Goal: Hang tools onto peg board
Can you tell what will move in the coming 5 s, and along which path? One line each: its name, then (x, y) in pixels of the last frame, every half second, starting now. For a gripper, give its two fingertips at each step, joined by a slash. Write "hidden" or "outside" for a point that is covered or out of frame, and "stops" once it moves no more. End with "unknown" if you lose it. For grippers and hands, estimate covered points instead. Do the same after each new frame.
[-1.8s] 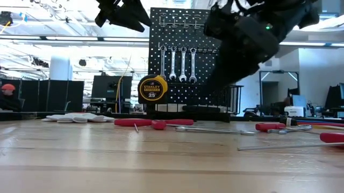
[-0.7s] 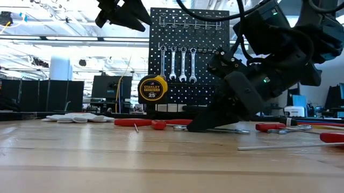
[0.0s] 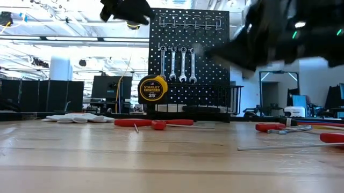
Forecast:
silver combination wrench: (221, 60) hidden hidden hidden hidden hidden hidden (229, 2) (228, 11) (230, 11) (236, 1)
robot's left gripper: (149, 22)/(155, 17) outside outside outside outside outside (232, 6)/(232, 6) (232, 6)/(232, 6) (232, 6)/(234, 4) (224, 26)/(230, 23) outside
robot's right gripper: (206, 54)/(206, 56) outside outside outside outside outside outside outside outside (229, 0)/(228, 1) outside

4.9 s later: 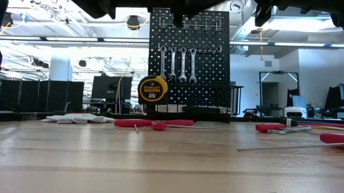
silver combination wrench: (236, 1) (238, 1) (240, 1) (240, 1) (238, 2) (233, 7) (219, 28) (205, 50) (201, 57) (201, 59) (202, 61)
robot's left gripper: outside (236, 2)/outside (239, 3)/outside outside (243, 0)/outside (240, 12)/(240, 11) (216, 54)/(216, 53) (205, 60)/(205, 60) (201, 64)/(202, 63) (204, 63)/(205, 62) (200, 67)/(200, 66)
robot's right gripper: outside outside outside outside outside outside/(243, 10) outside/(252, 6) (247, 8)/(248, 15) (242, 16)/(245, 21) stops

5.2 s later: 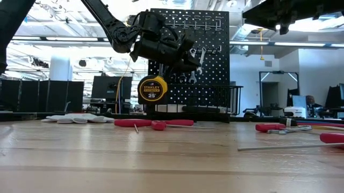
red T-handle hex key: (277, 128) (277, 128) (277, 128) (277, 128) (262, 129) (236, 130) (228, 110) (224, 60) (221, 17) (221, 8) (220, 2)
large silver combination wrench: (289, 130) (289, 130) (289, 130) (289, 130) (280, 130) (267, 130) stops
robot's left gripper: (198, 68)/(200, 66) (197, 61)/(201, 55) (186, 31)/(190, 28) (184, 12)/(188, 8) (184, 14)/(188, 10) (183, 16)/(187, 12) (184, 12)/(188, 9) (184, 12)/(187, 9) outside outside outside
robot's right gripper: (243, 15)/(245, 20) (243, 18)/(245, 23) (243, 33)/(245, 36) (292, 66)/(277, 72) (292, 126)/(284, 120) (240, 107)/(235, 107) (235, 137)/(228, 132) (229, 138)/(226, 135) outside outside outside

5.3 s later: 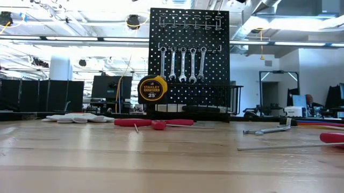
red T-handle hex key: (220, 3) (221, 7) (220, 15) (218, 19) (218, 20) (218, 20) (217, 20) (217, 19) stops
robot's right gripper: outside (226, 2)/outside (224, 10)/outside (221, 1)/outside (233, 7)/outside (222, 15)/(228, 15) (215, 7)/(222, 10) (218, 9)/(223, 11) outside (230, 21)/(233, 21) (221, 14)/(225, 14)

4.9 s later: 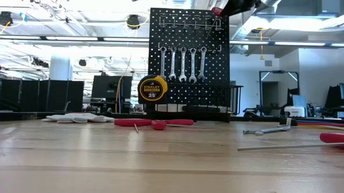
red T-handle hex key: (217, 18) (213, 16) (214, 14) (216, 16) (218, 18) (218, 18) (217, 15) (218, 10) (218, 5) (216, 2) (217, 2)
robot's right gripper: (220, 14)/(226, 14) (222, 11)/(223, 11) (224, 8)/(225, 7) (221, 5)/(223, 5) (219, 3)/(224, 5) (222, 12)/(227, 13) (222, 14)/(224, 15) (223, 9)/(225, 10) (225, 0)/(227, 1) outside outside

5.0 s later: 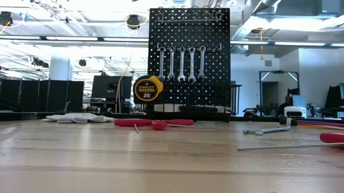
red T-handle hex key: (217, 2) (216, 1) (217, 1) (218, 1) (216, 1) (218, 4) (218, 14) (218, 17) stops
robot's right gripper: outside outside outside outside outside outside (223, 6)/(225, 6) (224, 8)/(229, 10) outside/(223, 1) outside (215, 3)/(215, 3)

